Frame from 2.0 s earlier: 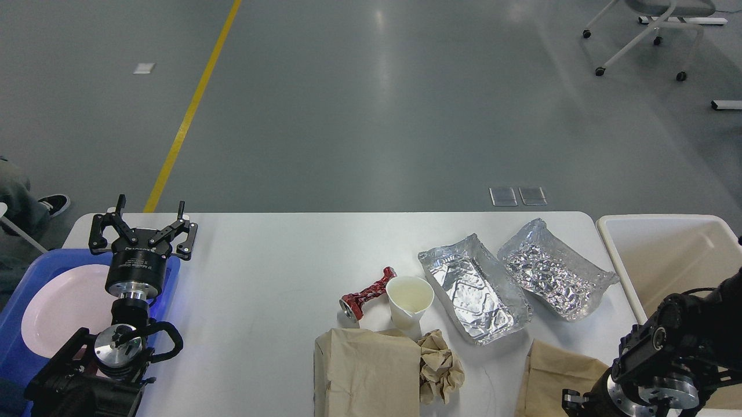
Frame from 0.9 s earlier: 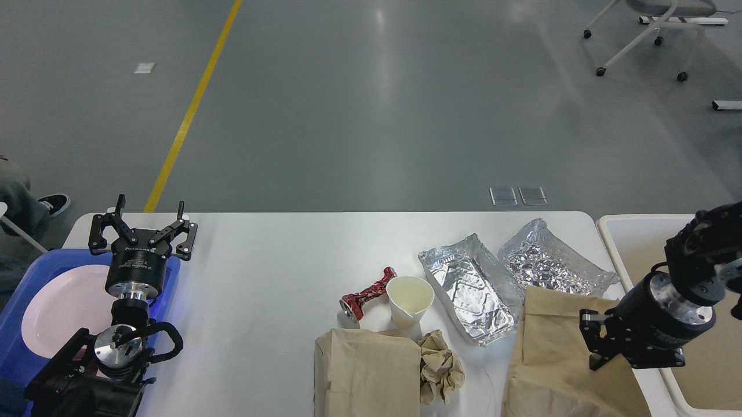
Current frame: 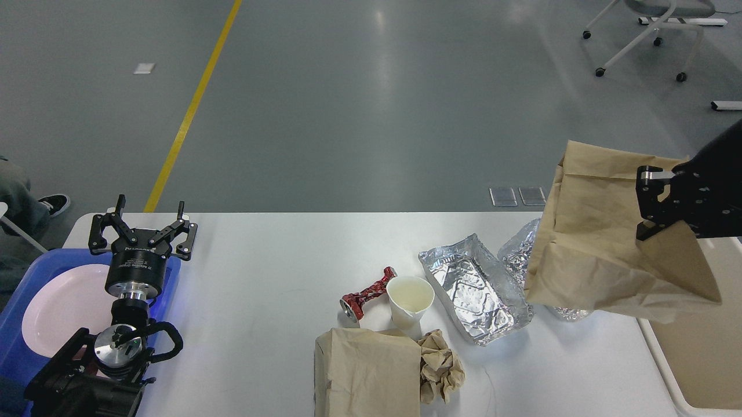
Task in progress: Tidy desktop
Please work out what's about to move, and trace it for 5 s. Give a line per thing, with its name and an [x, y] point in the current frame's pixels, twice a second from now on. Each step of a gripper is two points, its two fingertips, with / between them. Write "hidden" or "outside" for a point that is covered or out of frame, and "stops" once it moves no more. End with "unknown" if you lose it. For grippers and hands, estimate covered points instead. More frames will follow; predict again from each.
brown paper bag: [619, 234] [702, 237] [728, 291] [717, 322] [705, 327] [691, 348] [676, 364] stops
robot's right gripper: [638, 240]/[638, 240] [732, 249]/[732, 249] outside [727, 338]/[727, 338] [708, 353]/[708, 353] [697, 327]/outside [679, 280]/[731, 308] [599, 232]/[659, 242] [539, 237]/[614, 239] [516, 247]/[593, 248] [415, 287]/[476, 294]

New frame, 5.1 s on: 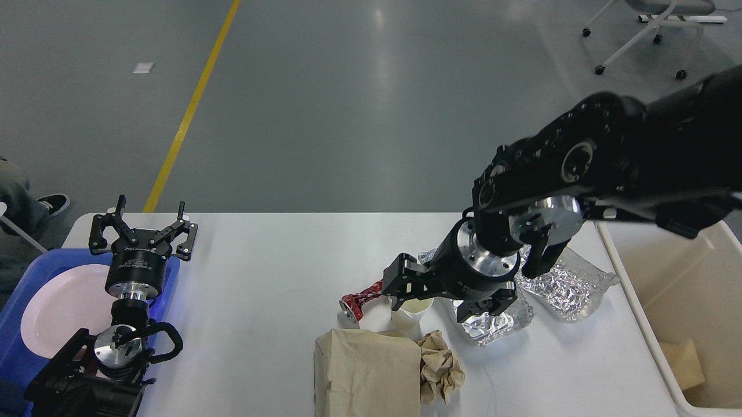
brown paper bag: [368, 385] [368, 385] [368, 385] [368, 385] [368, 385] [369, 387] [372, 394] [373, 399] [368, 383] [436, 304] [566, 236]
robot's right gripper: [396, 306]/[455, 316] [337, 381]/[391, 394] [327, 392]/[380, 404] [349, 409]/outside [304, 403]/[355, 415] [334, 411]/[368, 415] outside outside outside [425, 285]/[425, 285] [565, 231]/[565, 231]

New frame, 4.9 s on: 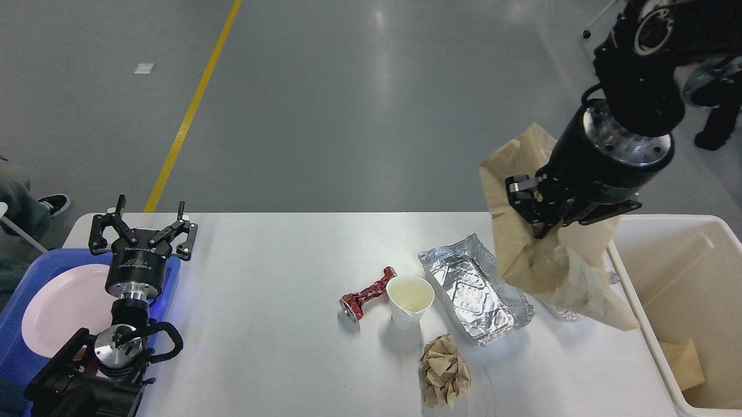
brown paper bag: [554, 232] [633, 257] [711, 282] [726, 309] [705, 315] [695, 315] [675, 313] [656, 311] [650, 315] stops
robot's right gripper: [543, 233]/[543, 233] [640, 220]/[640, 220] outside [734, 305]/[734, 305] [687, 329]/[687, 329] [670, 318]/[721, 343] [687, 301]/[741, 327] [663, 264]/[724, 275] [609, 224]/[680, 222] [538, 233]/[616, 233] [526, 227]/[602, 231]

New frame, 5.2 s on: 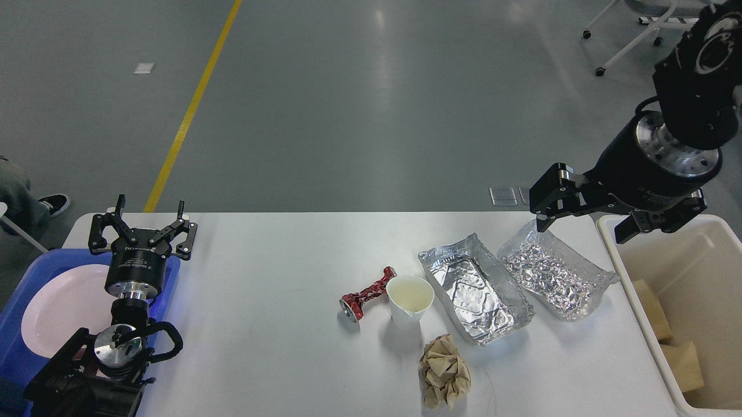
crumpled foil sheet: [555, 271] [555, 271] [555, 271] [555, 271] [555, 271] [556, 271] [565, 266] [580, 256] [645, 243] [712, 259] [718, 290]
robot's right gripper: [540, 229]/[611, 239] [608, 265]/[667, 292] [591, 283]/[635, 315] [587, 283]/[624, 316] [591, 301]/[602, 310] [589, 309]/[589, 309] [588, 314]/[588, 314] [637, 288]/[637, 288] [718, 283]/[718, 283] outside outside

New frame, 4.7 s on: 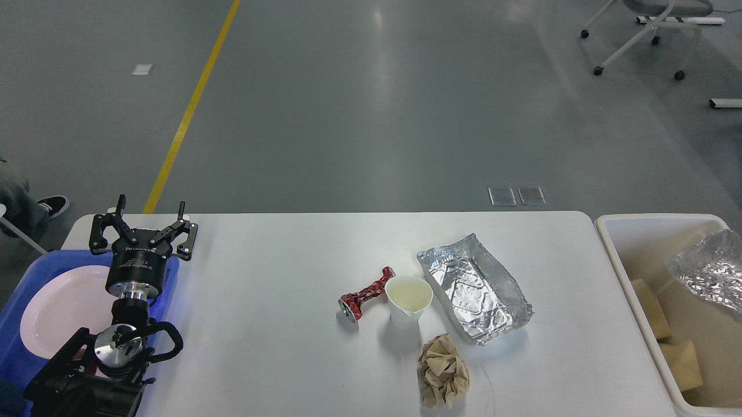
crumpled foil sheet: [723, 273] [712, 307] [691, 326] [682, 338] [676, 347] stops
robot's right gripper: outside outside [733, 373]/[733, 373] [717, 350]/outside [688, 309]/outside [601, 265]/[667, 268] [528, 232]/[607, 236] [517, 245]/[588, 256] [498, 304]/[547, 333] [484, 316]/[513, 351] [498, 322]/[519, 348]

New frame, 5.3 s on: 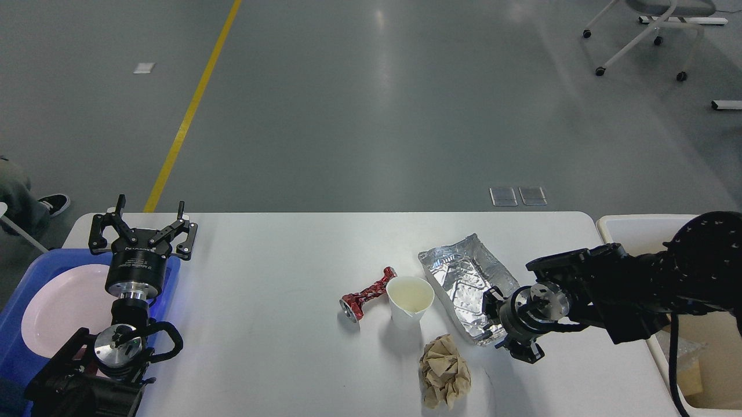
aluminium foil tray: [475, 290] [487, 286] [495, 272] [509, 251] [545, 236] [646, 252] [716, 277] [721, 305] [692, 327] [677, 341] [671, 332]
robot's right gripper: [498, 335]/[499, 335] [512, 333]/[512, 333] [516, 325]/[516, 325] [572, 280]/[572, 280] [588, 277]/[588, 277] [728, 305]/[728, 305] outside outside [736, 355]/outside [724, 334]/outside [701, 282]/outside

